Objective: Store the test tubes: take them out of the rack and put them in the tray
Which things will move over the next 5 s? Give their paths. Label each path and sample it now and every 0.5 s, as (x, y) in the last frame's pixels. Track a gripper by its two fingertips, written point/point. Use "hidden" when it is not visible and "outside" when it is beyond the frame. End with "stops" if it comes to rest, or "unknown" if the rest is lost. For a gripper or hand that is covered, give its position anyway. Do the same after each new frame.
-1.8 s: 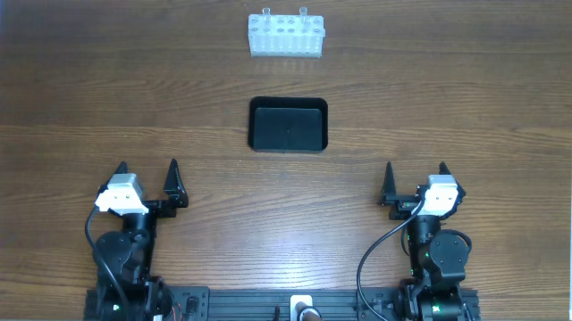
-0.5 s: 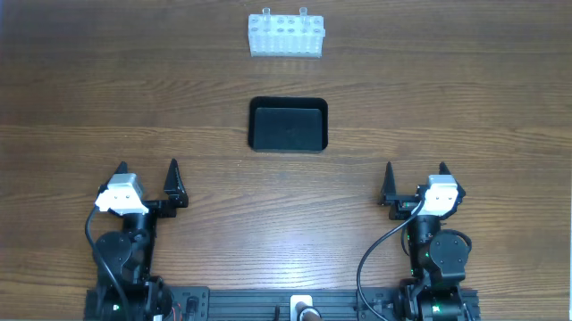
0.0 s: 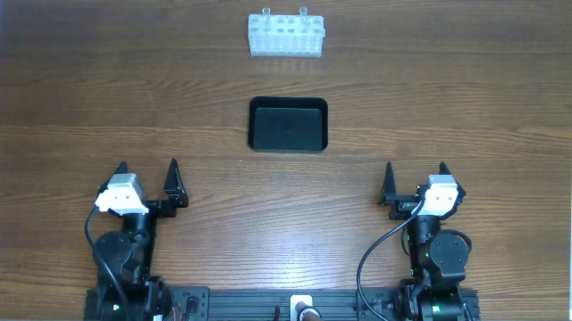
robot's left gripper: (128, 163)/(174, 160) (107, 125)/(159, 122) (153, 39)/(207, 43) (229, 19)/(273, 23) (243, 13)/(284, 16) (254, 8)/(290, 12) (256, 13)/(290, 16) (256, 15)/(287, 18) (265, 19)/(276, 20) stops

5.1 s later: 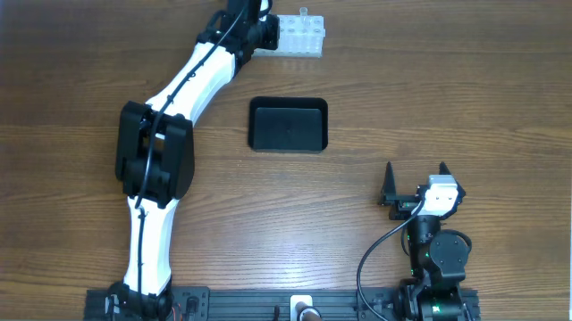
clear test tube: (266, 34) (262, 24) (263, 58) (264, 91) (265, 119) (264, 128) (266, 130) (264, 131) (260, 132) stops
robot's left gripper: (268, 20)/(272, 20) outside (250, 39)/(254, 39) (263, 94)/(267, 94) (267, 104)/(271, 104) (267, 113)/(271, 113) (263, 115)/(278, 115) (268, 50)/(291, 50) outside (252, 0)/(280, 1) (258, 5)/(277, 6)

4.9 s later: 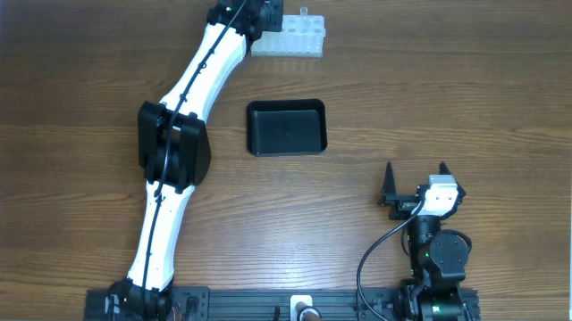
clear test tube: (266, 26) (266, 26) (266, 22) (267, 28) (272, 69) (269, 109) (268, 120) (268, 128) (273, 131) (282, 131) (284, 132)
robot's left gripper: (257, 5)/(277, 6) (265, 7)/(271, 7) (266, 8)/(270, 8) outside (266, 47)/(271, 47) (271, 84)/(275, 83) (268, 106)/(273, 106) (271, 116)/(275, 116) (271, 114)/(279, 113) (261, 105)/(289, 103) (201, 36)/(253, 27)

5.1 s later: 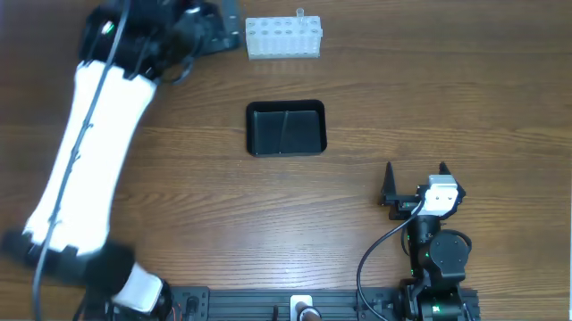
robot's left gripper: (183, 34)/(236, 22) (101, 87)/(152, 68) (83, 120)/(136, 115) (91, 144)/(140, 141) (110, 166)/(155, 155) stops
robot's right gripper: (391, 164)/(439, 163) (391, 164)/(439, 163) (391, 164)/(439, 163) (391, 164)/(439, 163) (391, 164)/(439, 163) (391, 164)/(439, 163) (391, 164)/(439, 163) (399, 155)/(453, 153) (463, 131)/(541, 135) (389, 17)/(455, 9) outside

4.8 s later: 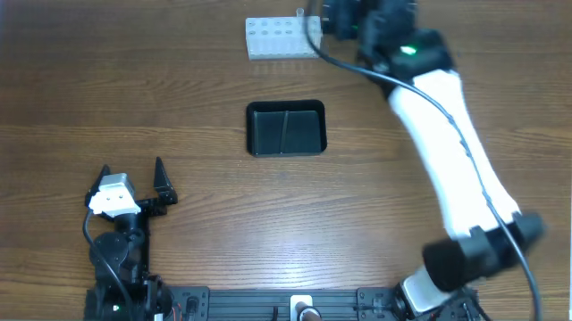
robot's right gripper: outside (293, 2)/outside (295, 16)/(329, 12) (288, 19)/(320, 17) (286, 24)/(314, 21) (290, 25)/(303, 23) (292, 25)/(303, 24) (294, 18)/(302, 17) outside (282, 18)/(316, 13) (283, 26)/(314, 20)

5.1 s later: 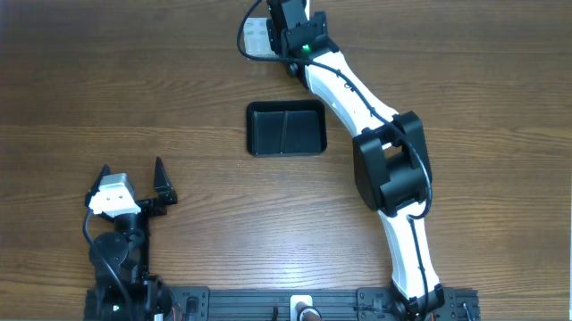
clear test tube: hidden hidden hidden hidden hidden hidden hidden hidden (296, 110) (300, 122) (298, 125)
robot's right gripper: (283, 26)/(314, 21) (285, 27)/(312, 23) (289, 29)/(309, 25) (298, 27)/(303, 26) (299, 19)/(303, 18) (300, 20)/(303, 19) outside (297, 40)/(300, 39) (295, 93)/(298, 93) (300, 103)/(303, 103) (297, 109)/(301, 109)

